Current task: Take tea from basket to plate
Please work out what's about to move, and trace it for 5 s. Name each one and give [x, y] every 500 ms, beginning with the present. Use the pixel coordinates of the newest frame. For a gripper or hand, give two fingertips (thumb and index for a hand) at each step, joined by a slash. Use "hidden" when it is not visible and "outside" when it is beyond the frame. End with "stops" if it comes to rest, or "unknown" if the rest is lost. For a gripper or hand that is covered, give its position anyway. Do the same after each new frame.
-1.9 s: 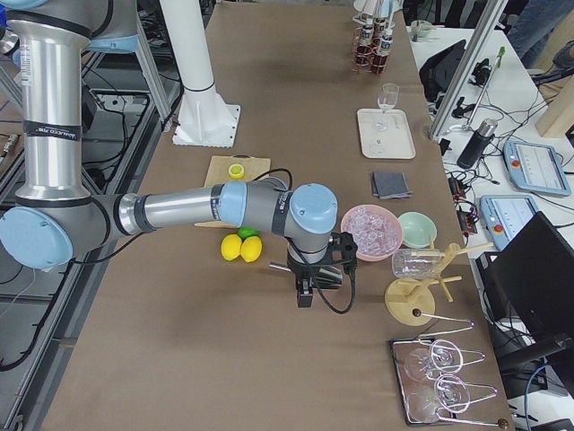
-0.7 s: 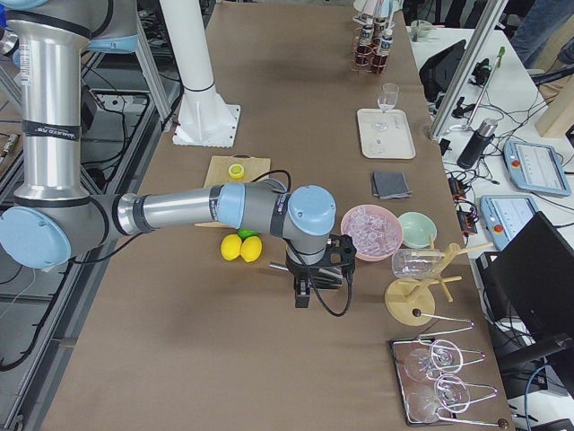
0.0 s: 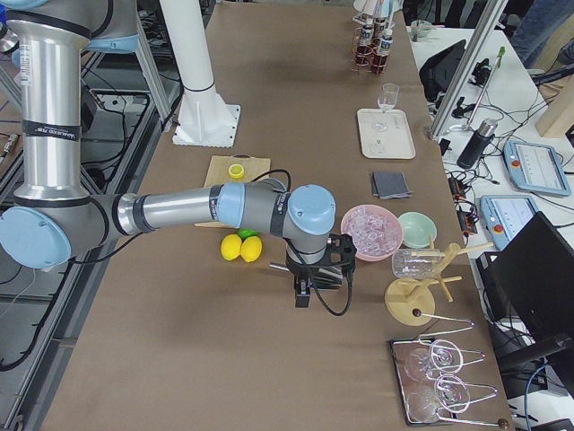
robot's left gripper: outside/[326, 6] outside/[326, 6] outside/[326, 6] outside/[326, 6] outside/[326, 6] outside/[326, 6] outside/[326, 6] outside/[326, 6] outside/[327, 7] outside/[336, 3] outside

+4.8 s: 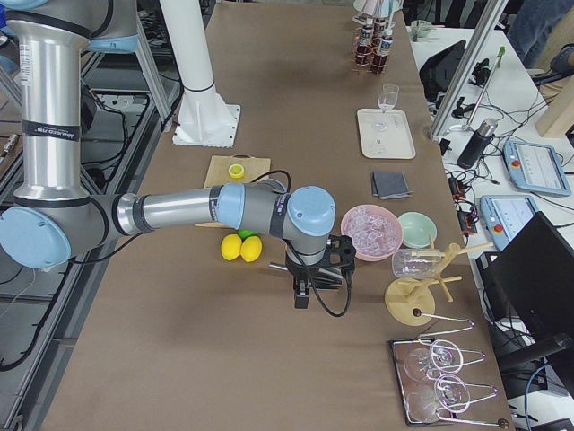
copper wire basket: [370, 47] [370, 47] [370, 47] [370, 47] [370, 47] [370, 47] [370, 45] [366, 37] [362, 29] [345, 41] [329, 53]
tea bottle: [381, 52] [381, 52] [381, 52] [381, 52] [381, 52] [381, 52] [381, 51] [378, 42] [374, 34] [359, 46] [344, 58]
tea bottle: [364, 44] [364, 44] [364, 44] [364, 44] [364, 44] [364, 44] [363, 42] [359, 33] [354, 24] [337, 37] [320, 50]
tea bottle: [378, 39] [378, 39] [378, 39] [378, 39] [378, 39] [378, 39] [377, 37] [373, 27] [368, 18] [352, 30] [336, 42]
robot's left gripper: outside outside outside/[355, 1] outside outside/[373, 1] [389, 3]/[371, 4] [386, 7]/[374, 8] [381, 1]/[377, 1] outside outside [335, 3]/[330, 3]

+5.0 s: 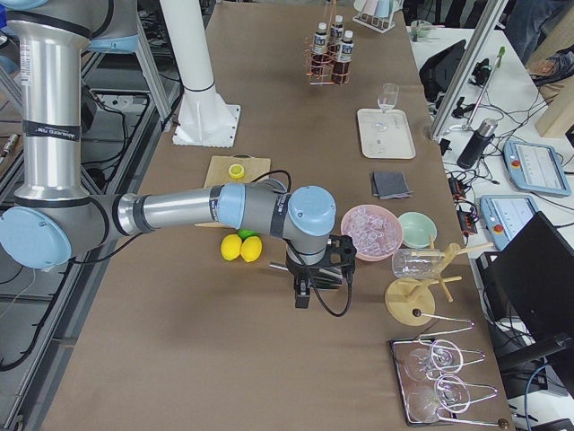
copper wire basket: [327, 54] [319, 71] [311, 89] [305, 101] [304, 104] stops
tea bottle: [343, 59] [334, 78] [325, 97] [319, 110] [317, 113] stops
tea bottle: [318, 51] [310, 68] [302, 86] [296, 98] [294, 101] stops
tea bottle: [335, 43] [328, 61] [321, 78] [316, 90] [314, 92] stops
human hand: [534, 66]/[528, 72] [530, 69]/[525, 75] [526, 73]/[521, 79] stops
robot's left gripper: [334, 6]/[329, 6] [319, 31]/[314, 31] [317, 46]/[312, 45] [317, 56]/[312, 55] [315, 58]/[309, 57] [312, 62]/[307, 61] stops
robot's right gripper: [299, 267]/[300, 301] [300, 267]/[300, 301] [299, 267]/[300, 301] [299, 268]/[299, 302] [298, 269]/[299, 302] [298, 269]/[298, 302] [297, 269]/[297, 303] [305, 260]/[305, 294] [330, 210]/[327, 238] [345, 146]/[337, 169] [338, 104]/[327, 123]

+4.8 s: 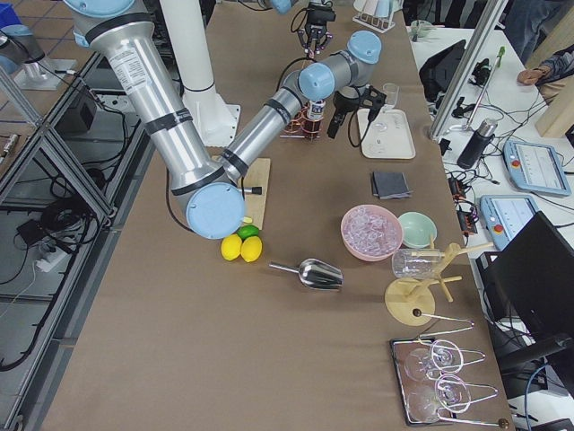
copper wire basket: [302, 106] [302, 106] [302, 106] [302, 106] [302, 107] [302, 107] [303, 107] [306, 105] [311, 101] [317, 96] [328, 77]
tea bottle: [315, 115] [315, 115] [315, 115] [315, 115] [314, 115] [317, 108] [322, 95] [334, 91] [356, 105] [379, 119] [384, 125]
tea bottle: [292, 103] [292, 103] [292, 103] [292, 103] [292, 103] [292, 103] [292, 103] [294, 101] [300, 98] [305, 94] [319, 75]
tea bottle: [312, 93] [312, 93] [312, 93] [312, 93] [311, 93] [311, 93] [311, 93] [313, 92] [318, 89] [322, 86] [333, 66]
robot's left gripper: [312, 64]/[307, 63] [312, 64]/[307, 63] [312, 63]/[307, 63] [312, 63]/[307, 63] [312, 63]/[307, 63] [312, 64]/[307, 63] [312, 64]/[307, 63] [312, 64]/[307, 63] [312, 62]/[307, 61] [315, 52]/[310, 51] [329, 27]/[324, 27]
robot's right gripper: [342, 120]/[332, 140] [336, 90]/[324, 107] [328, 81]/[317, 95] [330, 82]/[321, 94] [323, 88]/[315, 98] [320, 92]/[316, 98] [322, 81]/[318, 85] [338, 52]/[332, 58] [375, 59]/[370, 65] [391, 92]/[389, 98] [389, 105]/[388, 111]

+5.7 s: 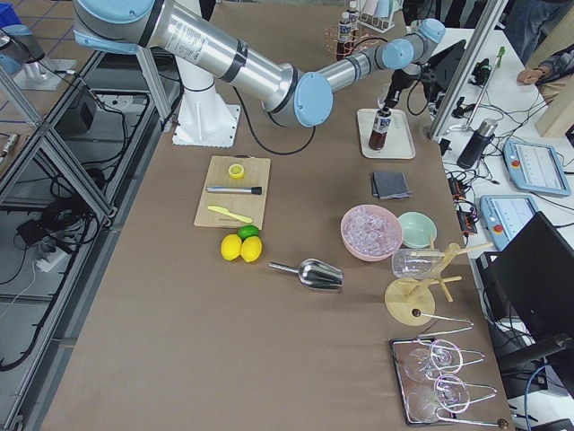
copper wire basket: [346, 40] [355, 39] [365, 38] [373, 37] [372, 40] [371, 44] stops
tea bottle: [343, 39] [352, 36] [360, 33] [368, 31] [367, 35] [366, 39] stops
tea bottle: [351, 29] [361, 27] [372, 25] [381, 24] [381, 28] [380, 32] stops
human hand: [524, 75]/[518, 81] [524, 75]/[518, 81] [524, 75]/[518, 81] [524, 75]/[518, 81] [524, 75]/[518, 81] [524, 75]/[518, 81] [524, 75]/[518, 81] [524, 75]/[518, 81] [536, 69]/[531, 76] [551, 63]/[546, 70] [556, 61]/[552, 67]
robot's left gripper: outside outside outside outside outside [385, 1]/[380, 3] outside/[378, 4] outside/[375, 2] outside/[372, 2] outside outside
robot's right gripper: [385, 105]/[383, 111] [386, 87]/[383, 103] [375, 95]/[374, 112] [348, 155]/[351, 178] [316, 224]/[320, 253] [294, 260]/[295, 291] [294, 278]/[295, 310] [295, 283]/[295, 315] [302, 283]/[303, 315] [309, 279]/[311, 310] [309, 279]/[310, 311]

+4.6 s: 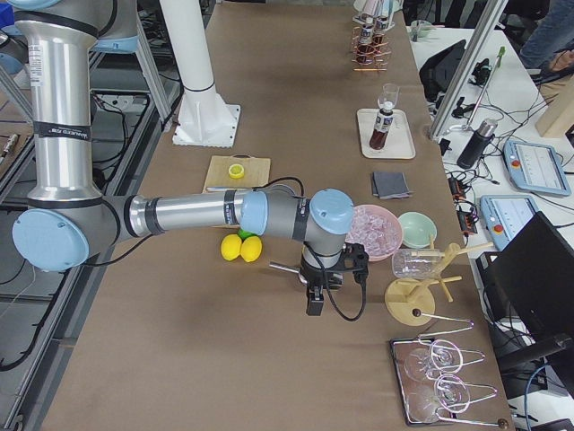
robot's left gripper: outside outside outside/[337, 2] outside/[334, 6] [330, 0]/[334, 8] outside/[331, 7] stops

